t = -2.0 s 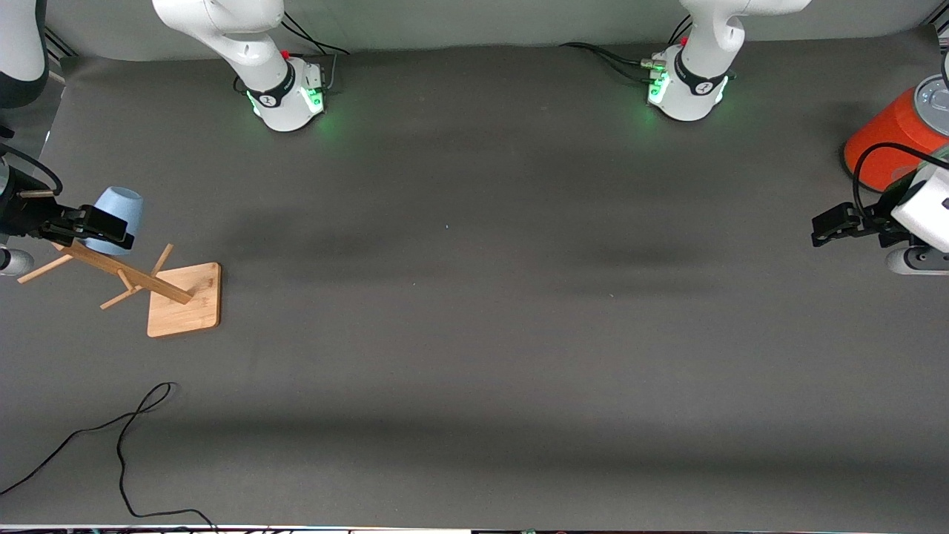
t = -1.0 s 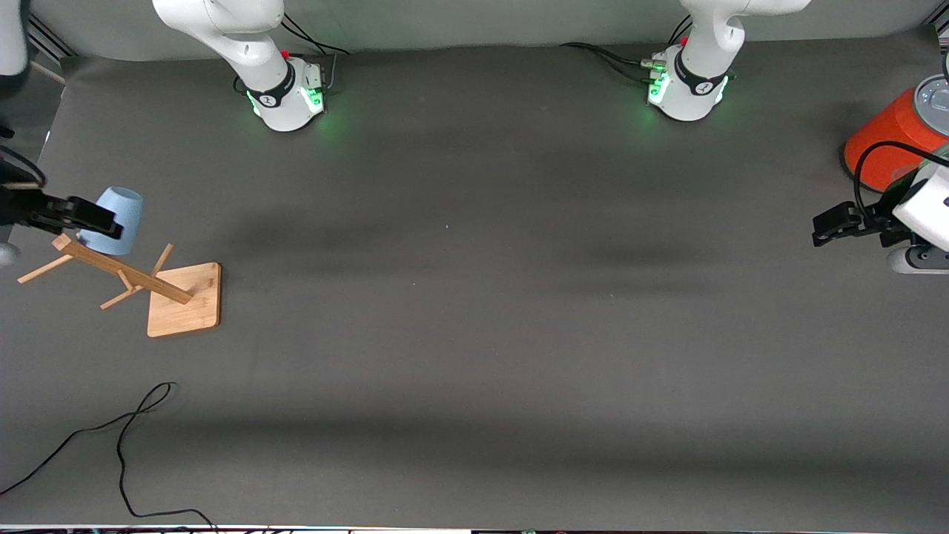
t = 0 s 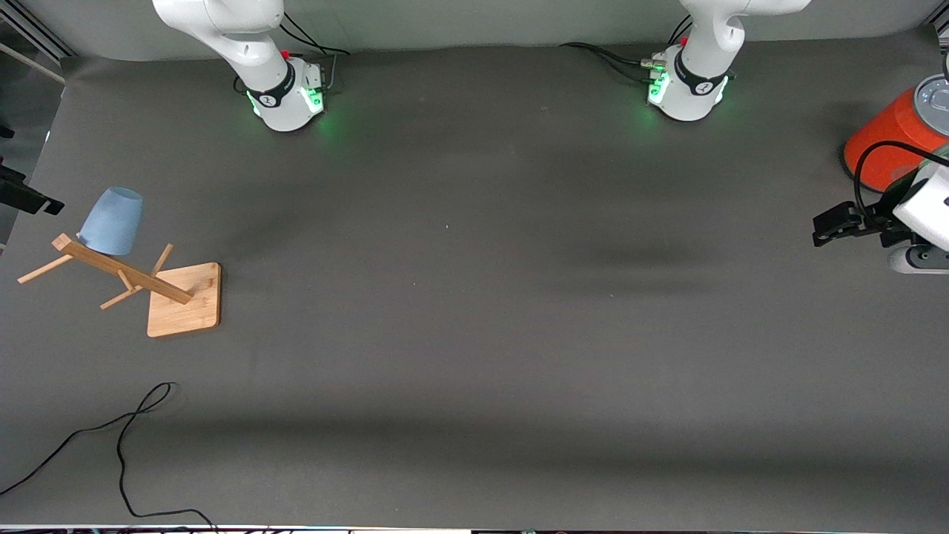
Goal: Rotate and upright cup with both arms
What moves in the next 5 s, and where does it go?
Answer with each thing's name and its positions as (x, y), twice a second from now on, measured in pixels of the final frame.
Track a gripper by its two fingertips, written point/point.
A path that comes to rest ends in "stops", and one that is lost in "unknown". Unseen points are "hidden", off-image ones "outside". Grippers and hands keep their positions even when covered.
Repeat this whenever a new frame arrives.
light blue cup: (113, 220) (113, 220) (113, 220) (113, 215) (125, 186) (200, 156) (346, 174) (458, 207) (510, 238) (524, 247) (526, 251)
robot's right gripper: (23, 182)/(59, 208) (78, 206)/(107, 231) (105, 214)/(133, 238) (108, 216)/(131, 236) (115, 179)/(136, 202) (198, 140)/(217, 169) (339, 157)/(355, 193) (469, 196)/(478, 232) (512, 225)/(516, 256) (518, 235)/(521, 263) (521, 235)/(524, 268)

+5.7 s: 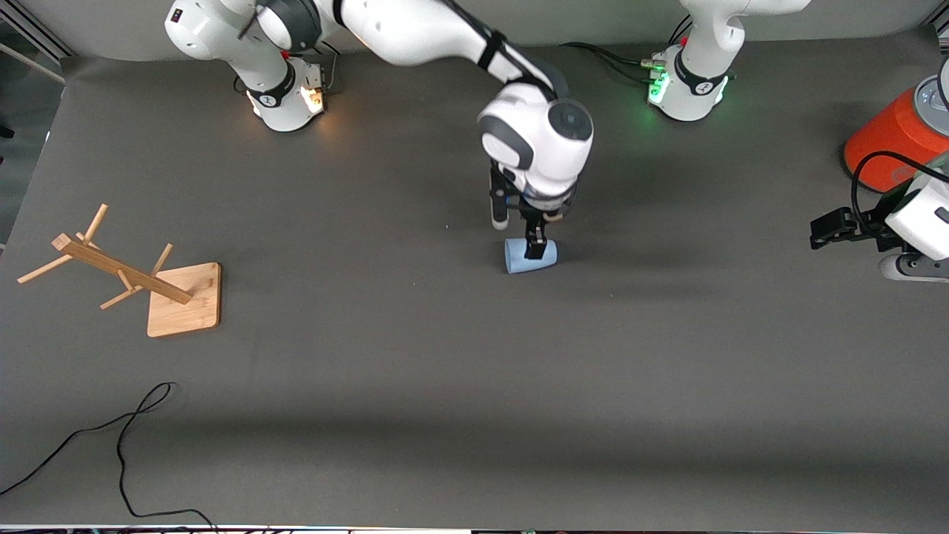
robot's left gripper: (815, 244)/(877, 246) (812, 244)/(873, 247) (753, 243)/(814, 246) (588, 237)/(645, 230) (460, 241)/(511, 231) (470, 254)/(513, 250) (495, 258)/(530, 262) (511, 253)/(540, 257) (528, 257)/(534, 258) (536, 263)/(539, 264) (574, 268)/(579, 268)
robot's right gripper: (524, 219)/(527, 255) (454, 182)/(470, 226) (279, 181)/(316, 224) (128, 200)/(176, 230) (58, 218)/(111, 228) (50, 233)/(105, 235) (63, 235)/(119, 236) (53, 236)/(108, 238) stops

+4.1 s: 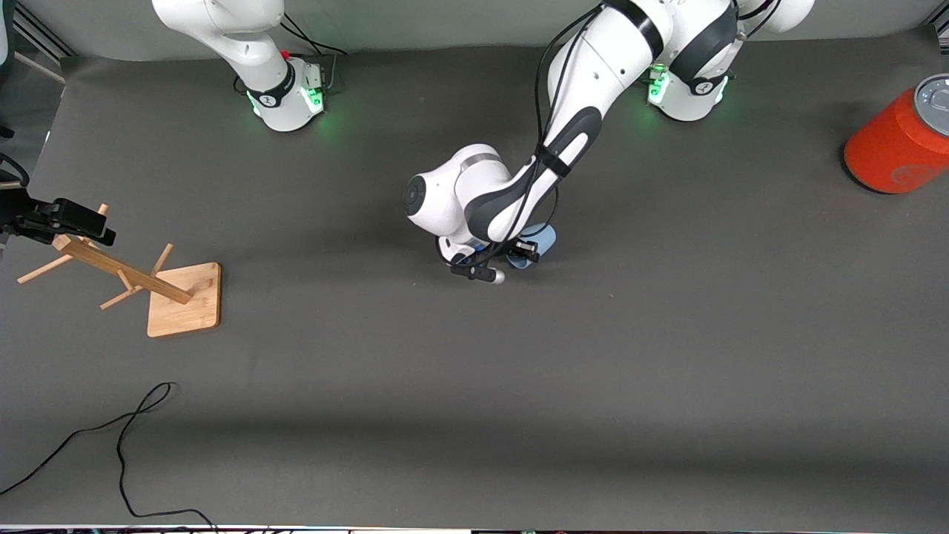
light blue cup: (532, 246) (535, 260) hidden hidden (546, 288) (531, 287) (519, 281) stops
robot's left gripper: (531, 256)/(536, 257) (542, 267)/(545, 268) (599, 268)/(604, 268) (593, 270)/(597, 270) (561, 288)/(564, 288) (542, 288)/(545, 288) (532, 284)/(536, 283) (524, 292)/(550, 287) (559, 289)/(608, 279) (699, 298)/(758, 297) (784, 286)/(846, 284)

